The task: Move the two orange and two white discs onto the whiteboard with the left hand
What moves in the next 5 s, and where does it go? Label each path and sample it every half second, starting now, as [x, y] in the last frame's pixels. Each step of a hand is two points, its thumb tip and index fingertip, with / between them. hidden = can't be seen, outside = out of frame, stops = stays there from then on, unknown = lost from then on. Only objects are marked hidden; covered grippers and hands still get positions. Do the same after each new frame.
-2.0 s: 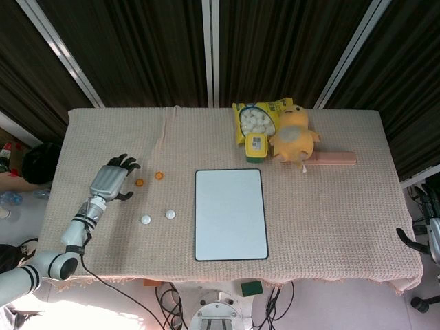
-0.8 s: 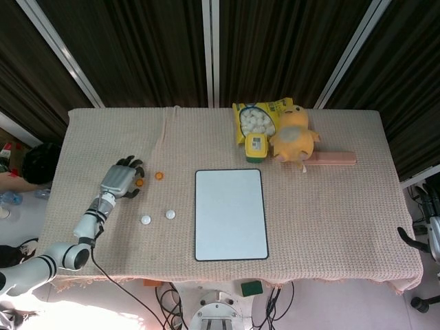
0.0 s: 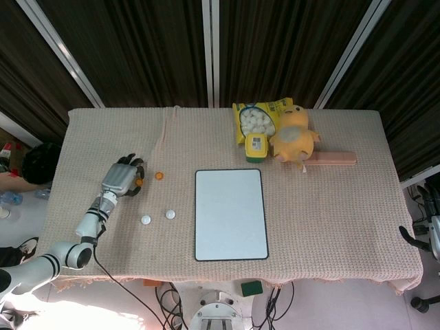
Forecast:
orange disc: [139, 181] [151, 182] [201, 197] [230, 199] stops
orange disc: [159, 175] [159, 175] [159, 175] [159, 175] [159, 175] [159, 175] [159, 175] [158, 176] [159, 176] [168, 182] [192, 198]
left robot hand: [140, 187]/[143, 177] [151, 188]/[155, 178] [200, 202]/[206, 192] [228, 204]/[234, 195] [203, 191]/[217, 168] [164, 180]/[171, 163] [158, 184]/[162, 170] [158, 182]/[161, 172] [157, 181]/[160, 171] [167, 188]/[170, 178] [190, 203]/[195, 193]
right robot hand: [400, 227]/[418, 186] [399, 226]/[417, 186] [397, 227]/[414, 186] [397, 227]/[415, 186] [396, 226]/[411, 185] [390, 226]/[404, 185] [390, 225]/[403, 186] [390, 225]/[402, 186] [389, 225]/[401, 185] [391, 224]/[404, 185] [396, 224]/[410, 184]

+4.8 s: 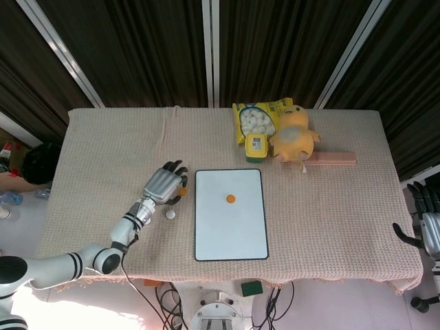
orange disc: [181, 191] [208, 208] [213, 202] [218, 200] stops
left robot hand: [180, 197]/[184, 186] [205, 212]/[212, 203] [210, 206]/[217, 197] [215, 204]/[221, 194] [217, 204]/[223, 194] [217, 204]/[223, 194] [218, 204]/[223, 194] [218, 204]/[224, 195] [218, 204]/[228, 190] [216, 206]/[232, 184] [175, 206]/[187, 180]

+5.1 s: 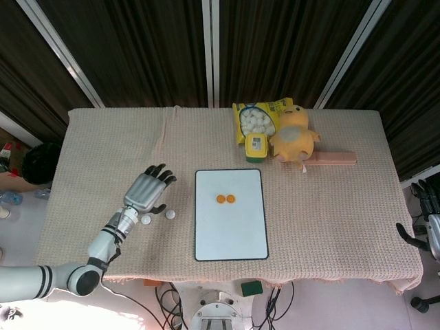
white disc: [146, 220] [146, 220] [146, 220] [146, 220] [146, 220] [148, 221] [189, 219] [224, 214] [232, 212] stops
left robot hand: [165, 206]/[176, 179] [142, 227]/[148, 205] [142, 228]/[147, 212] [143, 226]/[148, 214] [144, 225]/[148, 214] [146, 225]/[151, 214] [186, 223]/[192, 213] [221, 219]/[228, 209] [228, 216]/[235, 207] [228, 217]/[234, 208] [224, 218]/[232, 206]

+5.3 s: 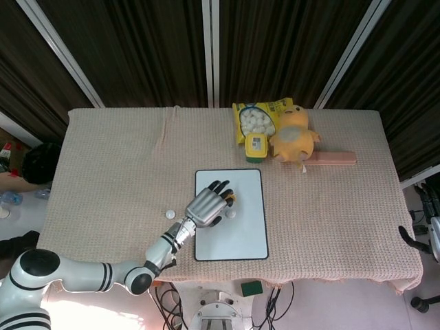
white disc: [170, 214] hidden [170, 214] [170, 214] [170, 213] [170, 214] [173, 214] [188, 214] [211, 215] [220, 215] [221, 215]
left robot hand: [221, 218]/[230, 205] [178, 219]/[185, 206] [172, 219]/[177, 206] [170, 219]/[174, 209] [169, 219]/[173, 209] [168, 219]/[172, 209] [171, 219]/[175, 209] [186, 219]/[190, 208] [208, 220]/[213, 210] [217, 220]/[222, 210] [218, 219]/[223, 209]
right robot hand: [400, 227]/[415, 186] [397, 226]/[411, 186] [396, 227]/[410, 187] [394, 227]/[408, 187] [394, 227]/[407, 187] [393, 227]/[407, 187] [393, 227]/[406, 187] [393, 226]/[406, 186] [396, 225]/[411, 186] stops

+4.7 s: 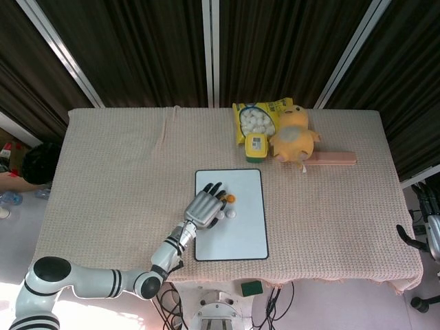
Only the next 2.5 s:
left robot hand: [217, 219]/[222, 209] [219, 219]/[224, 210] [219, 218]/[223, 209] [218, 218]/[224, 208] [216, 219]/[225, 203] [209, 216]/[219, 196]

